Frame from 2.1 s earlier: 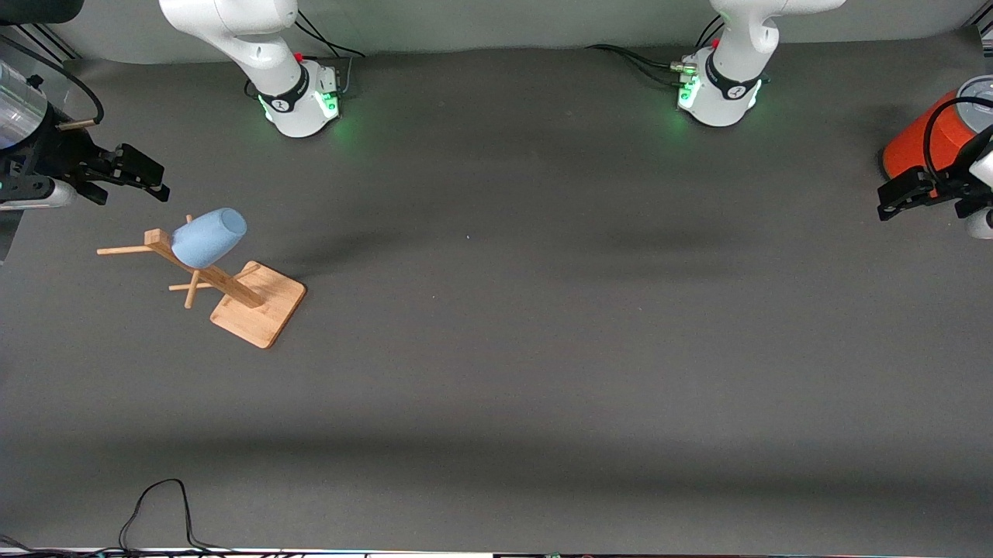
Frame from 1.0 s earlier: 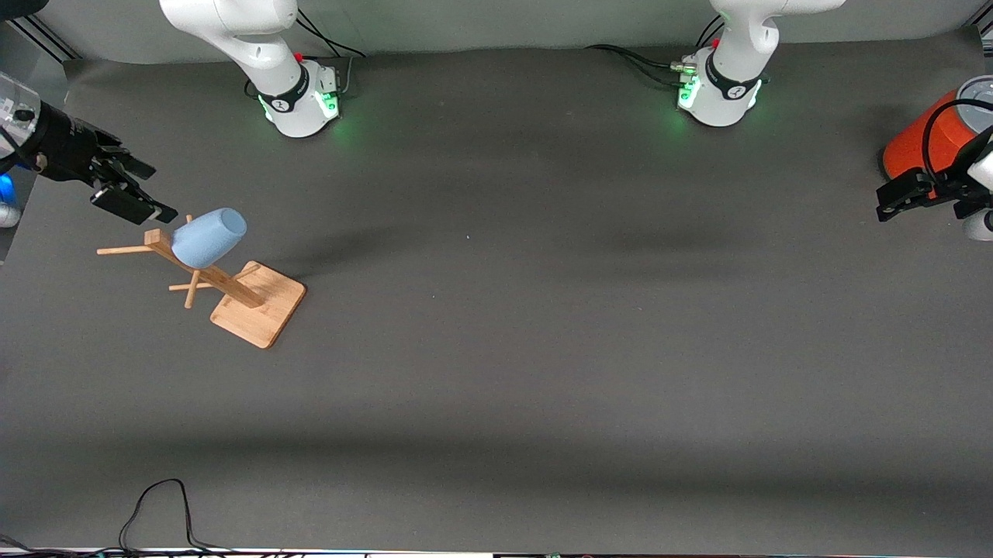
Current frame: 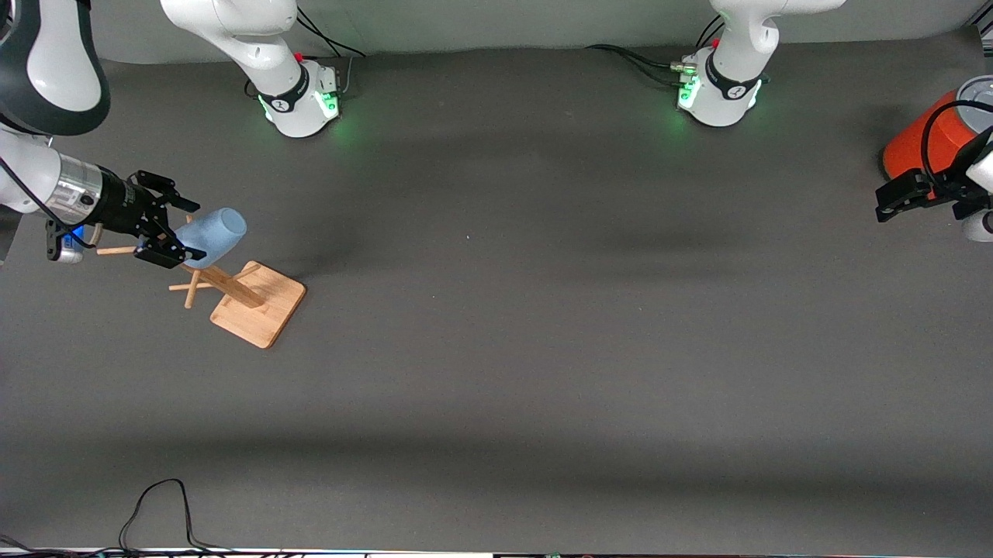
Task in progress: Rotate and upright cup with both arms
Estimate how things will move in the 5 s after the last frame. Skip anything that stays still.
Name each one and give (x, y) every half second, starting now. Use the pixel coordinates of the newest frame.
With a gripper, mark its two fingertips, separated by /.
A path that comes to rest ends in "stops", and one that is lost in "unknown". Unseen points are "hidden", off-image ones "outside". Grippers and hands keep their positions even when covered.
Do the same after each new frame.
light blue cup: (209, 237) (212, 237) (213, 234) (230, 227) (290, 213) (393, 202) (478, 210) (513, 221) (514, 231) (511, 236) (512, 243)
robot's right gripper: (197, 210)/(203, 254) (210, 224)/(215, 266) (213, 228)/(217, 264) (224, 221)/(227, 260) (285, 206)/(287, 247) (384, 193)/(387, 235) (465, 202)/(475, 238) (501, 211)/(509, 243) (500, 216)/(505, 247) (496, 218)/(501, 253) (496, 223)/(502, 261)

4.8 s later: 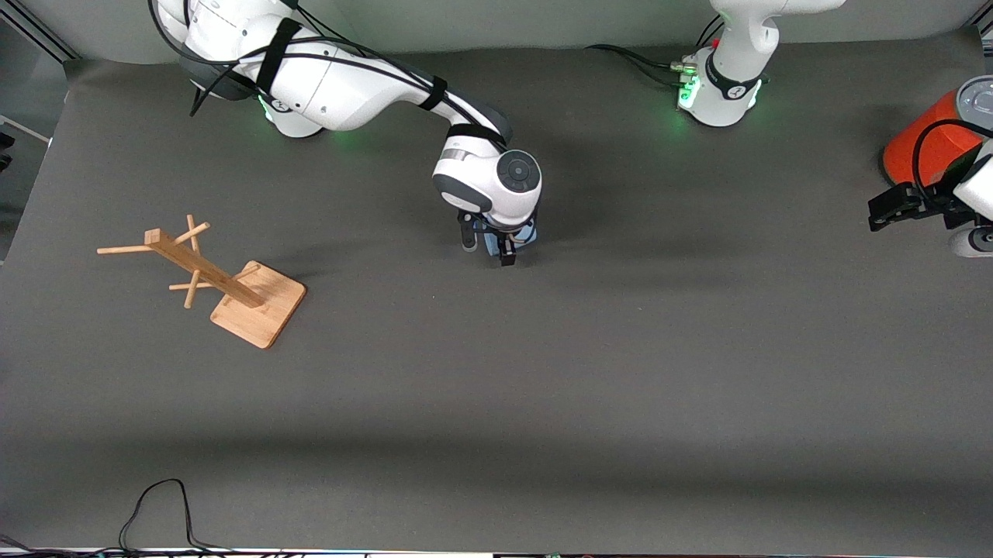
robot's left gripper: (875, 225)/(945, 223) (863, 225)/(934, 225) (785, 238)/(850, 237) (632, 279)/(687, 273) (509, 286)/(555, 277) (483, 276)/(521, 269) (500, 262)/(533, 266) (515, 257)/(525, 260) (522, 259)/(525, 260) (554, 284)/(557, 285) (587, 301)/(591, 301)
robot's right gripper: (497, 220)/(502, 257) (490, 221)/(498, 260) (413, 209)/(433, 254) (253, 212)/(290, 247) (126, 227)/(174, 245) (143, 256)/(194, 257) (143, 246)/(195, 246) (135, 247)/(189, 247) (133, 248)/(187, 247) (128, 247)/(182, 245) (121, 239)/(176, 237)

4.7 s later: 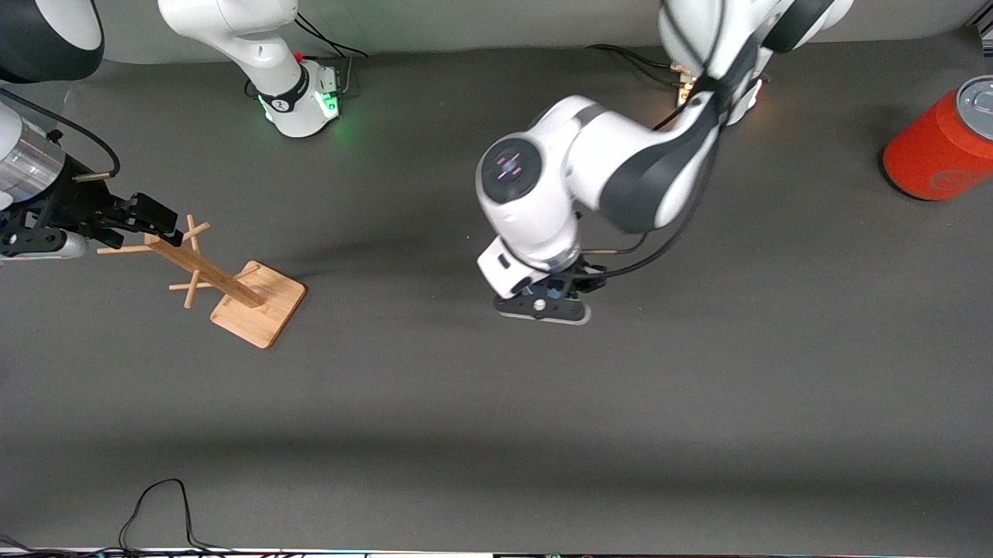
light blue cup: hidden hidden (569, 299) (557, 304) (548, 306) (545, 304) stops
robot's left gripper: (569, 293)/(573, 294) (598, 303)/(602, 303) (586, 310)/(590, 311) (580, 321)/(583, 321) (564, 315)/(567, 315) (560, 315)/(567, 315) (536, 310)/(577, 309) (537, 312)/(583, 309) (578, 322)/(630, 318) (688, 302)/(750, 305) (840, 280)/(908, 281)

